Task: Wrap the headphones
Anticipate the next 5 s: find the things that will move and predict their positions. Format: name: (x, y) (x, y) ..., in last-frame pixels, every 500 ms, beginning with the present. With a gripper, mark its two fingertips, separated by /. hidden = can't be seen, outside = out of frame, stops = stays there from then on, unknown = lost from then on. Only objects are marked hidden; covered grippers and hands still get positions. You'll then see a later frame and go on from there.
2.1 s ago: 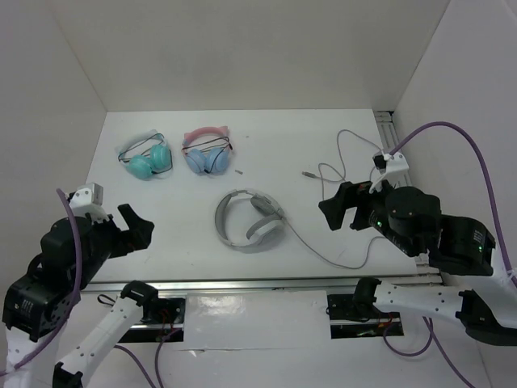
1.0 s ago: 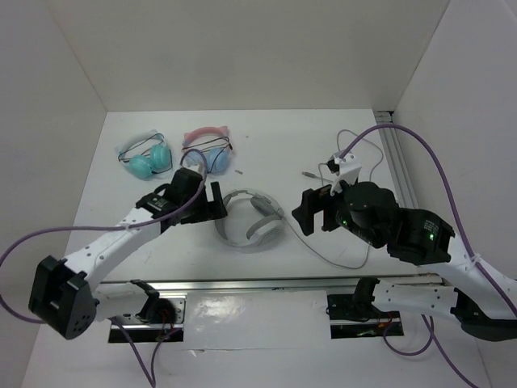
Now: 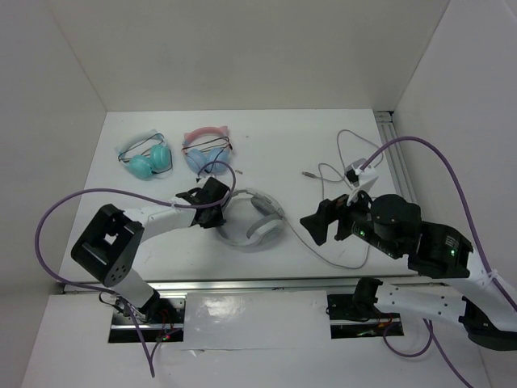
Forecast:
grey wired headphones: (251, 220) (241, 217) (197, 179) (191, 174) (191, 167) (192, 165) (201, 178) (220, 205) (244, 237) (250, 255) (250, 262)
robot's left gripper: (216, 224)/(219, 223) (206, 219)/(206, 219) (147, 183)/(148, 183) (135, 178)/(135, 178) (140, 172)/(141, 172) (138, 167)/(139, 167) (154, 183)/(154, 183) (180, 190)/(181, 190) (212, 208)/(212, 208) (221, 221)/(221, 221) (222, 224)/(223, 225)
robot's right gripper: (300, 219)/(327, 204) (297, 224)/(321, 206) (267, 227)/(285, 198) (258, 220)/(277, 193) (241, 231)/(255, 210) (258, 233)/(261, 230) (275, 206)/(275, 206) (285, 198)/(285, 198) (277, 202)/(277, 202) (276, 201)/(276, 201) (282, 195)/(282, 195)

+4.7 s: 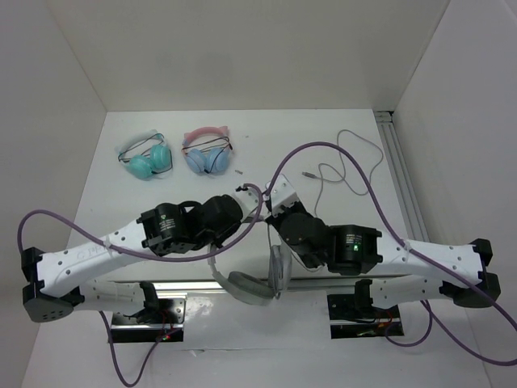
grey wired headphones: (252, 259) (248, 263) (247, 259) (246, 242) (241, 194) (233, 166) (219, 141) (194, 121) (183, 128) (189, 162) (212, 189)
robot's left gripper: (226, 226)/(226, 227) (220, 224)/(220, 225) (210, 226)/(211, 227) (213, 214)/(214, 214) (195, 185)/(195, 185) (182, 153)/(182, 153) (176, 159)/(177, 159) (154, 130)/(154, 129) (134, 149)/(134, 149) (145, 187)/(146, 187) (172, 190)/(172, 190)
robot's right gripper: (277, 200)/(277, 200) (279, 199)/(279, 199) (247, 221)/(253, 214) (232, 235)/(239, 224) (229, 250)/(234, 241) (226, 266)/(230, 256) (216, 280)/(220, 270) (219, 297)/(219, 297) (218, 315)/(218, 315) (232, 290)/(232, 290) (242, 172)/(242, 172)

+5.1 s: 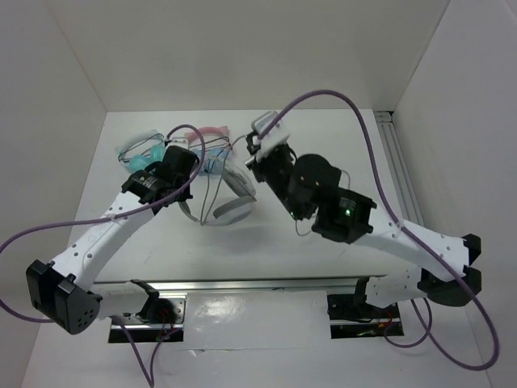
grey wired headphones: (218, 192) (230, 218) (227, 219) (239, 165) (240, 111) (217, 127) (229, 185) (252, 217) (246, 230) (234, 223) (225, 180)
robot's left gripper: (180, 191)/(180, 191) (191, 202)/(192, 202) (186, 200)/(187, 200) (193, 163)/(194, 163) (193, 119)/(194, 118) (169, 134)/(169, 134) (192, 183)/(192, 183) (212, 203)/(213, 203) (209, 208)/(209, 208) (194, 195)/(194, 196) (164, 131)/(165, 131)
robot's right gripper: (246, 139)/(246, 139) (262, 116)/(262, 116) (259, 128)/(259, 128) (222, 199)/(223, 198) (226, 244)/(227, 243) (225, 265)/(225, 265) (252, 199)/(252, 199) (292, 162)/(292, 162) (272, 163)/(273, 162) (237, 198)/(239, 195) (237, 254)/(237, 254)

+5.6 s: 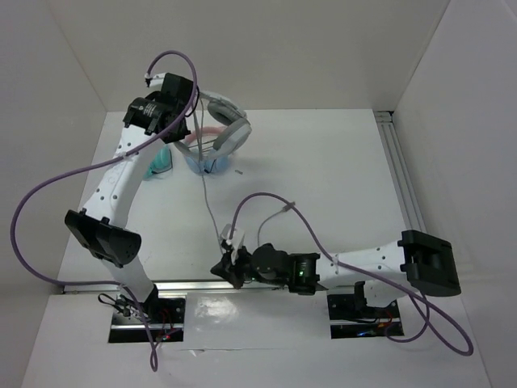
grey wired headphones: (213, 127) (221, 166) (240, 208) (256, 227) (258, 226) (258, 222) (252, 205) (245, 170) (217, 140) (218, 169) (237, 223)
robot's left gripper: (171, 136)/(172, 136) (169, 176)/(170, 176) (201, 190)/(201, 191) (220, 212)/(221, 212) (214, 209)/(215, 210) (219, 202)/(219, 202) (209, 183)/(209, 183) (192, 158)/(193, 158) (171, 152)/(172, 152) (174, 176)/(174, 176) (201, 215)/(201, 215)
robot's right gripper: (211, 270)/(211, 270) (225, 252)/(225, 252) (282, 171)/(282, 171) (288, 153)/(288, 153) (277, 147)/(277, 147) (283, 152)/(283, 152) (246, 203)/(247, 202) (242, 233)/(244, 230) (235, 247)/(235, 247) (211, 280)/(211, 280) (246, 250)/(246, 250)

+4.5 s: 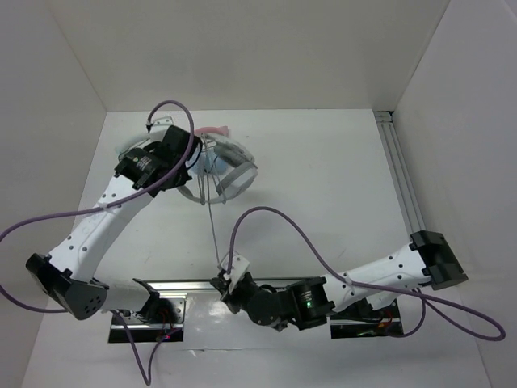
grey wired headphones: (218, 168) (237, 223) (248, 242) (253, 249) (253, 248) (246, 249) (247, 241) (250, 235) (254, 244) (274, 234) (271, 211)
robot's left gripper: (174, 176)/(174, 176) (201, 215)/(202, 215) (211, 234)/(212, 234) (218, 232)/(219, 232) (216, 228)/(217, 228) (210, 227)/(210, 228) (210, 218)/(211, 218) (211, 214)/(212, 214) (223, 213)/(224, 213) (241, 196)/(242, 197) (229, 187)/(230, 187)
robot's right gripper: (211, 280)/(211, 280) (246, 250)/(246, 250) (276, 223)/(278, 222) (280, 200)/(282, 198) (282, 184)/(285, 182) (266, 203)/(270, 198) (262, 216)/(263, 214) (265, 216)/(266, 214) (257, 229)/(258, 226) (263, 214)/(276, 199) (275, 206)/(300, 196)

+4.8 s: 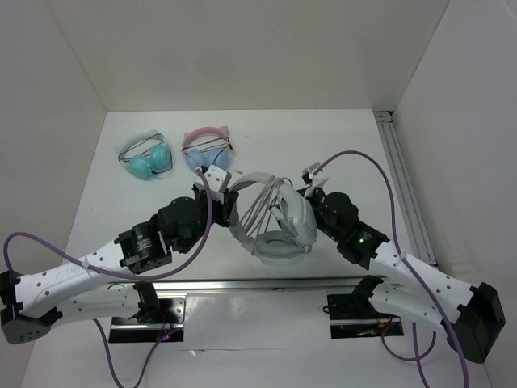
grey wired headphones: (275, 219) (264, 196) (264, 204) (269, 194) (281, 176) (288, 161) (290, 163) (291, 163) (289, 161) (286, 165) (282, 156)
robot's left gripper: (236, 191)/(237, 191) (222, 183)/(222, 183) (222, 195)/(222, 195) (229, 196)/(230, 196) (245, 178)/(245, 178) (255, 164)/(255, 163) (257, 168)/(258, 168) (256, 170)/(257, 170) (254, 167)/(254, 167) (251, 173)/(252, 173) (255, 169)/(256, 169)
robot's right gripper: (270, 206)/(293, 192) (284, 203)/(311, 197) (320, 197)/(348, 206) (317, 199)/(345, 207) (312, 202)/(339, 208) (310, 201)/(338, 206) (308, 201)/(336, 205) (307, 200)/(335, 203) (305, 201)/(333, 204) (305, 201)/(333, 203) (301, 203)/(328, 204)

